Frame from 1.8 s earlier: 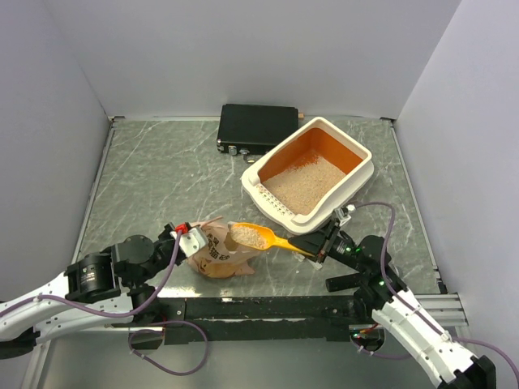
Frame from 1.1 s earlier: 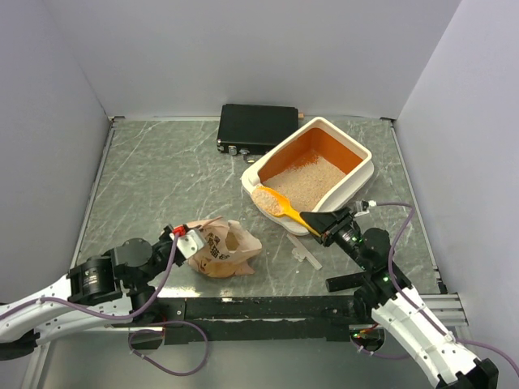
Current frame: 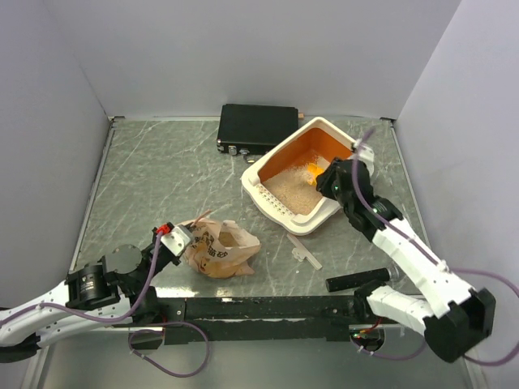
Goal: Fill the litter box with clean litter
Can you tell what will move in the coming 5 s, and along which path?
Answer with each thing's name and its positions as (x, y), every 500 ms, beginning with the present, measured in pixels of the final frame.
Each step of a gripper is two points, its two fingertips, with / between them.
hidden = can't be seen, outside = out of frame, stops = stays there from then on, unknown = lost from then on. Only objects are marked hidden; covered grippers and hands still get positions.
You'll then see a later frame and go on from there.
yellow plastic scoop: (315, 173) hidden (277, 181) (263, 191) (266, 190) (272, 191) (279, 192) (273, 206) (252, 226) (237, 233) (240, 239)
robot's left gripper: (195, 224)/(195, 224) (196, 223)/(196, 223) (197, 223)/(197, 223) (197, 222)/(197, 222) (197, 222)/(197, 222) (198, 222)/(198, 222) (202, 222)/(202, 222) (205, 220)/(205, 220) (202, 219)/(202, 219) stops
robot's right gripper: (318, 178)/(325, 180) (304, 185)/(312, 184) (283, 188)/(289, 187) (273, 193)/(279, 191) (278, 193)/(284, 192) (300, 198)/(306, 198) (303, 190)/(310, 189) (293, 208)/(298, 205) (270, 224)/(274, 222) (240, 224)/(246, 223) (230, 237)/(236, 236)

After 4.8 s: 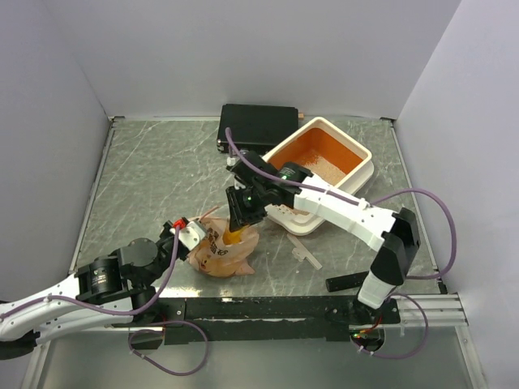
yellow plastic scoop: (234, 235) (245, 243) (245, 246) (253, 246) (255, 242) (256, 238) (258, 230) (265, 215) (295, 190) (309, 181) (311, 171)
robot's right gripper: (233, 230)/(239, 228) (231, 249)/(235, 249) (244, 248)/(246, 250) (261, 249)/(262, 251) (269, 244)/(269, 247) (274, 240)/(275, 243) (279, 234)/(279, 237) (287, 224)/(286, 227) (311, 203)/(310, 207) (318, 196)/(320, 200) (313, 180)/(319, 182)

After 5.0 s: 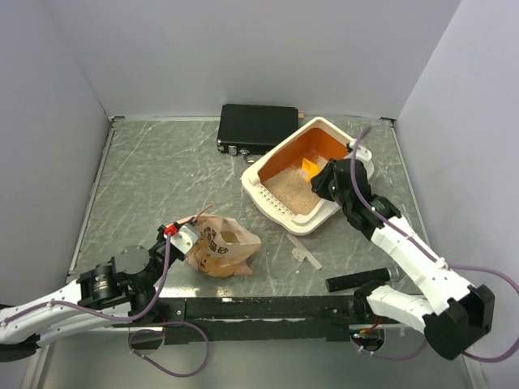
yellow plastic scoop: (311, 171) (311, 161) (349, 160) hidden hidden hidden (349, 238) stops
peach printed litter bag: (221, 246) (222, 245) (221, 246) (221, 246) (221, 246) (221, 246) (221, 247) (221, 247) (221, 247) (225, 246) (239, 239)
cream and orange litter box: (308, 175) (308, 175) (308, 175) (308, 175) (308, 175) (308, 175) (308, 175) (314, 170) (331, 158) (344, 148) (344, 148)
robot's left gripper: (196, 219)/(196, 219) (197, 217)/(197, 217) (194, 218)/(194, 218) (198, 220)/(198, 220) (199, 221)/(199, 221) (199, 219)/(199, 219) (194, 217)/(194, 217) (193, 216)/(193, 216) (193, 215)/(193, 215) (201, 209)/(201, 209) (230, 204)/(230, 204)
robot's right gripper: (314, 179)/(319, 181) (314, 172)/(320, 171) (348, 173)/(355, 175) (361, 212)/(367, 215) (350, 228)/(354, 231) (343, 225)/(353, 231) (297, 233)/(309, 234) (257, 224)/(269, 224) (278, 193)/(289, 197) (278, 181)/(291, 181) (284, 216)/(291, 207)

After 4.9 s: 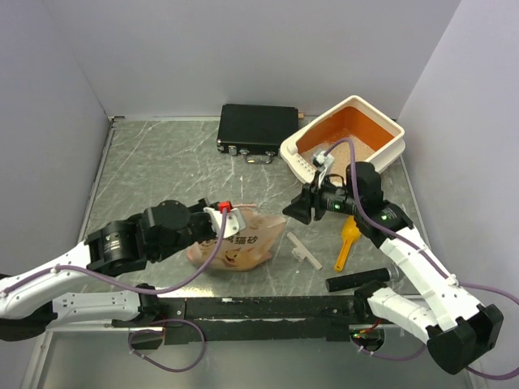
peach printed litter bag: (238, 240) (247, 233) (246, 229) (246, 229) (246, 229) (246, 229) (246, 229) (247, 230) (246, 231) (246, 230) (249, 236)
robot's left gripper: (224, 206)/(224, 206) (227, 203)/(227, 203) (208, 202)/(218, 221) (189, 206)/(209, 223) (197, 210)/(217, 223) (197, 209)/(216, 221) (206, 206)/(216, 214) (215, 213)/(217, 215) (214, 216)/(215, 217) (213, 215)/(213, 215) (214, 226)/(214, 226)
robot's right gripper: (283, 210)/(291, 201) (285, 229)/(295, 210) (281, 228)/(290, 205) (279, 220)/(285, 201) (279, 223)/(284, 204) (278, 224)/(282, 205) (278, 225)/(281, 208) (277, 220)/(278, 214) (276, 214)/(276, 214) (281, 218)/(281, 218) (292, 234)/(292, 234)

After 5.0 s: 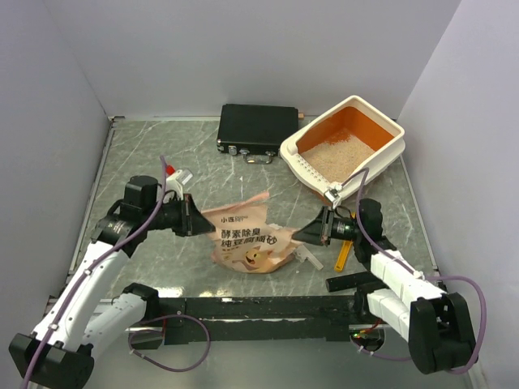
peach printed litter bag: (249, 237) (252, 247) (254, 247) (257, 243) (258, 241) (258, 241) (258, 241) (257, 244) (258, 251) (258, 257) (257, 251)
robot's left gripper: (214, 228)/(214, 228) (216, 257)/(216, 257) (216, 263)/(216, 263) (216, 256)/(220, 255) (212, 236)/(217, 237) (213, 227)/(218, 229) (232, 238)/(235, 239) (223, 232)/(223, 232) (216, 249)/(216, 249) (216, 259)/(216, 259) (218, 249)/(218, 249)
robot's right gripper: (293, 236)/(293, 236) (295, 247)/(295, 247) (299, 250)/(299, 250) (302, 248)/(302, 248) (303, 246)/(303, 246) (303, 246)/(303, 246) (302, 245)/(302, 245) (298, 252)/(298, 252) (299, 262)/(299, 262) (302, 267)/(303, 268) (299, 248)/(309, 241)

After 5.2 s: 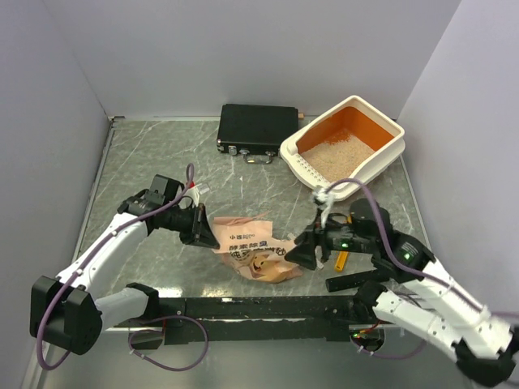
peach printed litter bag: (257, 250) (259, 250) (259, 250) (260, 250) (263, 252) (267, 255) (270, 258) (272, 260) (267, 259) (255, 255) (244, 252)
robot's left gripper: (219, 247)/(219, 247) (219, 248)/(219, 248) (219, 248)/(219, 248) (219, 237)/(221, 237) (236, 236)/(240, 242) (245, 231)/(250, 242) (246, 240)/(250, 254) (252, 250)/(254, 263) (248, 244)/(248, 244) (213, 225)/(213, 225) (217, 237)/(217, 237)
robot's right gripper: (284, 256)/(293, 241) (274, 255)/(284, 235) (269, 264)/(275, 246) (273, 258)/(273, 258) (278, 249)/(278, 249) (277, 256)/(277, 256) (276, 259)/(276, 259) (276, 260)/(276, 260) (274, 256)/(279, 250) (289, 238)/(303, 230) (273, 228)/(282, 210)

